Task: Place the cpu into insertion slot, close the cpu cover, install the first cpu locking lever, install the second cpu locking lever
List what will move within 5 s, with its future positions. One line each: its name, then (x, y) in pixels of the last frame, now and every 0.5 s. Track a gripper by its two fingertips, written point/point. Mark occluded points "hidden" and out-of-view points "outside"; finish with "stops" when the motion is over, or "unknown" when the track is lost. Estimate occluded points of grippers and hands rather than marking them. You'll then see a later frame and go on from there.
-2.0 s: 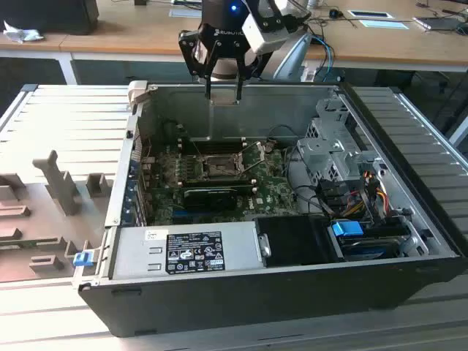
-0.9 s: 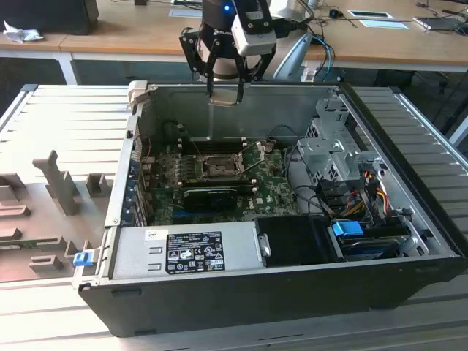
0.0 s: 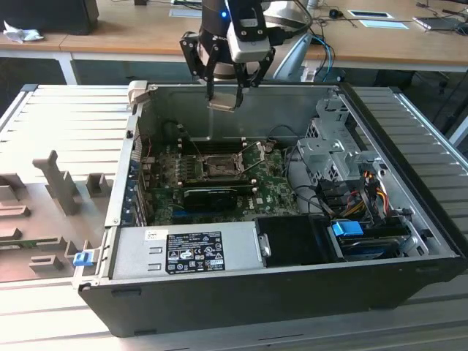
silver square CPU: (223, 102) (223, 103) (223, 105) (224, 106) (224, 107) (225, 108) (225, 109) (226, 111) (226, 115) (226, 118) (227, 121)
gripper: (237, 104)/(212, 100) (238, 107)/(214, 100) (238, 109)/(215, 101) (238, 110)/(217, 101) (238, 113)/(219, 102) (238, 114)/(220, 103) (238, 116)/(221, 104) (238, 118)/(223, 105) (237, 122)/(225, 109) (236, 126)/(226, 112) (235, 130)/(227, 115)

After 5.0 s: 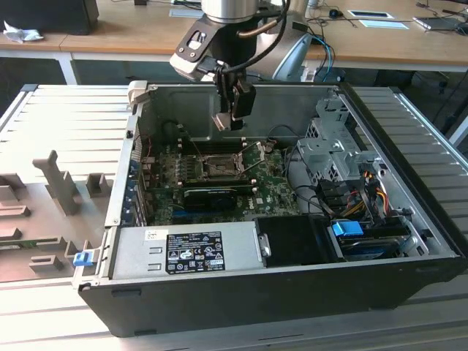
silver square CPU: (227, 121) (227, 123) (227, 124) (227, 125) (227, 126) (226, 129) (226, 135) (225, 140) (224, 143) (223, 148) (222, 150)
gripper: (235, 130)/(227, 115) (234, 131)/(229, 116) (234, 133)/(229, 118) (234, 134)/(229, 119) (234, 134)/(228, 119) (233, 137)/(229, 122) (232, 144)/(229, 129) (231, 149)/(228, 134) (230, 153)/(228, 138) (230, 159)/(227, 143) (229, 160)/(226, 145)

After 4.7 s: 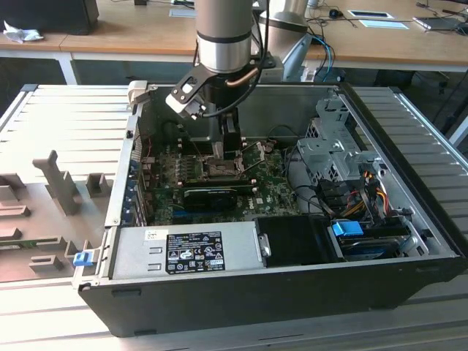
silver square CPU: (223, 150) (221, 151) (219, 153) (219, 158) (219, 162) stops
gripper: (229, 160)/(227, 144) (227, 159)/(225, 144) (223, 162)/(222, 147) (223, 167)/(221, 152) (222, 172)/(221, 157) (222, 174)/(221, 160) (222, 174)/(221, 159) (223, 175)/(222, 160) (223, 176)/(222, 160) (223, 175)/(222, 158) (223, 171)/(222, 154)

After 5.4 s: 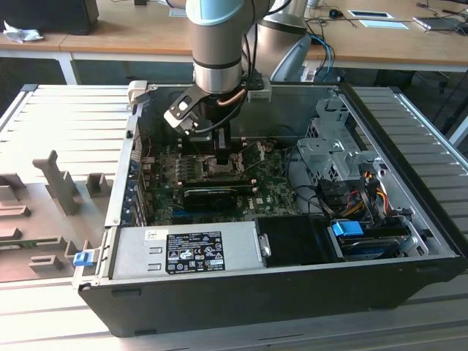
gripper: (223, 166)/(222, 158) (223, 160)/(223, 160) (223, 158)/(223, 158) (224, 158)/(224, 158) (227, 157)/(227, 157) (227, 156)/(227, 155) (227, 154)/(227, 154) stops

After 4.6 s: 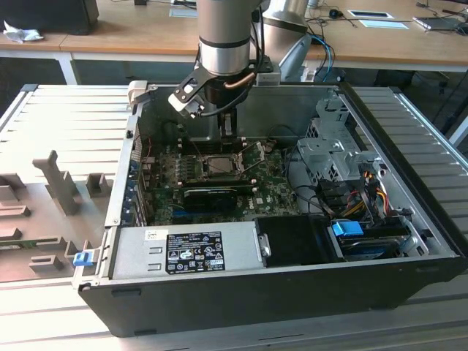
gripper: (228, 151)/(228, 151) (228, 151)/(228, 150) (228, 150)/(228, 150) (228, 148)/(228, 148) (229, 145)/(229, 145) (235, 145)/(235, 145) (244, 145)/(244, 145) (245, 143)/(245, 143) (253, 143)/(253, 142) (262, 142)/(262, 142) (263, 141)/(263, 141)

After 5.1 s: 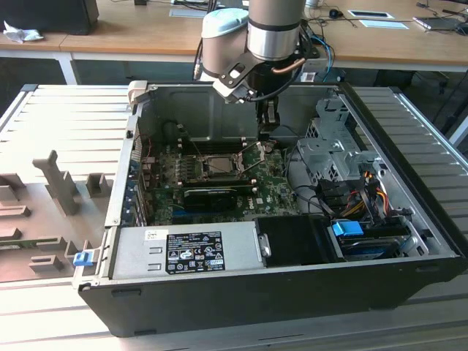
gripper: (263, 141)/(263, 141) (264, 141)/(264, 141) (266, 141)/(266, 141) (268, 141)/(268, 140) (271, 140)/(271, 140) (273, 140)/(273, 140) (276, 140)/(276, 140) (277, 142)/(277, 141) (275, 147)/(275, 147) (272, 152)/(272, 152) (269, 151)/(269, 151)

